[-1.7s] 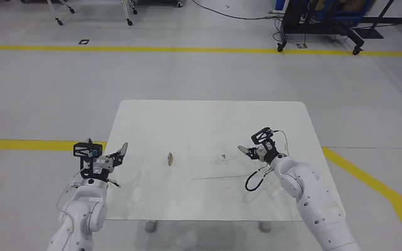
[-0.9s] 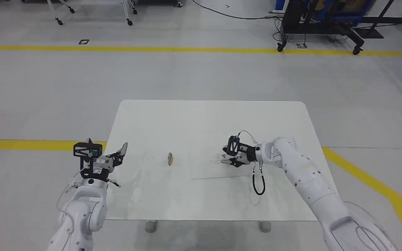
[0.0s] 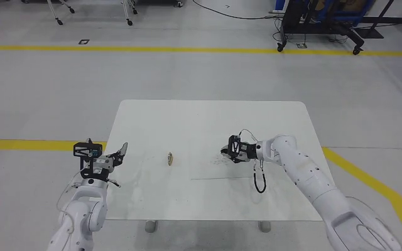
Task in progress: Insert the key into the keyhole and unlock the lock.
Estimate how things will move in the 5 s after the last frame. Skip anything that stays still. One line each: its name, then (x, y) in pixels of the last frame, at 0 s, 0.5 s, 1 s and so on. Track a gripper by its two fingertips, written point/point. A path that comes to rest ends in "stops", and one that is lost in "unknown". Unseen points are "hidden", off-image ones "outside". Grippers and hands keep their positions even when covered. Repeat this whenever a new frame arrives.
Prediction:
small silver key: (224, 155) (220, 146) (219, 145) (218, 145) (216, 143) (210, 146) (204, 147) (202, 147) (202, 148) (203, 149) (209, 164)
robot's left gripper: (92, 139)/(132, 145) (92, 139)/(132, 144) (95, 143)/(131, 143) (178, 137)/(177, 133) (187, 141)/(190, 141) (193, 147)/(190, 150) (202, 150)/(202, 152) (203, 150)/(203, 150) (201, 148)/(201, 148) (200, 149)/(200, 149) (207, 167)/(207, 167)
robot's right gripper: (221, 154)/(221, 154) (219, 144)/(219, 144) (220, 142)/(220, 142) (220, 142)/(220, 142) (220, 140)/(220, 139) (211, 142)/(211, 141) (206, 143)/(206, 143) (204, 143)/(204, 143) (206, 144)/(204, 142) (213, 148)/(206, 143) (219, 168)/(219, 152)

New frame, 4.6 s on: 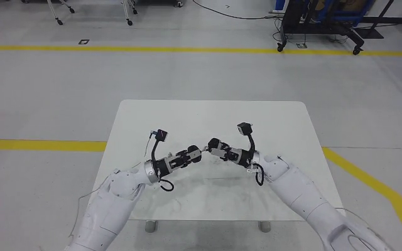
small silver key: (203, 149) (210, 168) (210, 169) (210, 170) (219, 157) (224, 151) (224, 151) (224, 151) (224, 151) (224, 151) (220, 142)
brass padlock: (170, 159) (170, 159) (170, 159) (170, 159) (170, 159) (170, 159) (170, 159) (174, 158) (178, 158) (182, 157) (192, 155)
robot's left gripper: (202, 151)/(202, 151) (209, 170)/(209, 170) (209, 171)/(209, 171) (209, 172)/(210, 172) (202, 161)/(209, 171) (181, 152)/(200, 169) (162, 157)/(182, 168) (168, 155)/(179, 159) (173, 159)/(173, 159) (182, 151)/(182, 152) (195, 147)/(195, 147)
robot's right gripper: (212, 152)/(209, 144) (218, 171)/(217, 156) (212, 171)/(212, 165) (212, 170)/(212, 170) (222, 157)/(222, 157) (225, 153)/(225, 153) (225, 153)/(225, 153) (225, 153)/(225, 153) (225, 153)/(225, 153) (225, 153)/(225, 153) (221, 145)/(221, 145)

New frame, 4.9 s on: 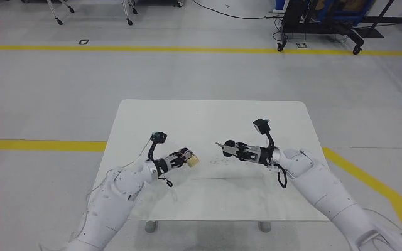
small silver key: (220, 145) (215, 134) (211, 137) (212, 134) (208, 140) stops
brass padlock: (192, 159) (192, 140) (193, 135) (193, 129) (192, 127) (198, 132) (199, 134) (198, 133) (198, 134) stops
robot's left gripper: (193, 153)/(193, 153) (195, 133)/(194, 133) (195, 128)/(195, 127) (199, 125)/(199, 124) (195, 121)/(195, 121) (201, 128)/(201, 128) (202, 128)/(202, 128) (201, 129)/(201, 128) (202, 130)/(202, 129) (203, 131)/(203, 131) (205, 133)/(205, 133)
robot's right gripper: (222, 148)/(222, 148) (219, 136)/(219, 136) (212, 139)/(212, 139) (213, 135)/(214, 135) (209, 144)/(209, 144) (208, 143)/(208, 143) (206, 144)/(206, 144) (206, 142)/(206, 142) stops

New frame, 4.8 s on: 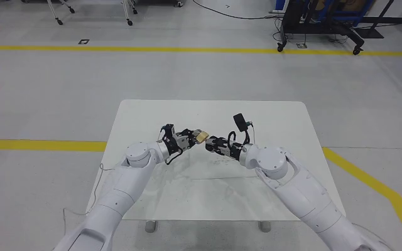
small silver key: (206, 139) (205, 138) (204, 137) (204, 137) (205, 138) (205, 138) (204, 139) (200, 139) (197, 140) (198, 143) (205, 149)
robot's left gripper: (204, 132)/(204, 131) (204, 131)/(204, 131) (201, 124)/(200, 123) (203, 125)/(203, 124) (204, 125)/(204, 125) (204, 126)/(204, 126) (206, 128)/(206, 128) (205, 126)/(205, 126) (199, 120)/(198, 120) (205, 129)/(205, 129) (214, 147)/(214, 147)
robot's right gripper: (206, 141)/(206, 141) (204, 136)/(207, 140) (201, 130)/(215, 147) (206, 135)/(203, 150) (205, 139)/(202, 149) (205, 138)/(203, 144) (206, 138)/(206, 139) (209, 136)/(209, 136) (211, 129)/(203, 148) (240, 117)/(231, 137) (253, 112)/(244, 133)

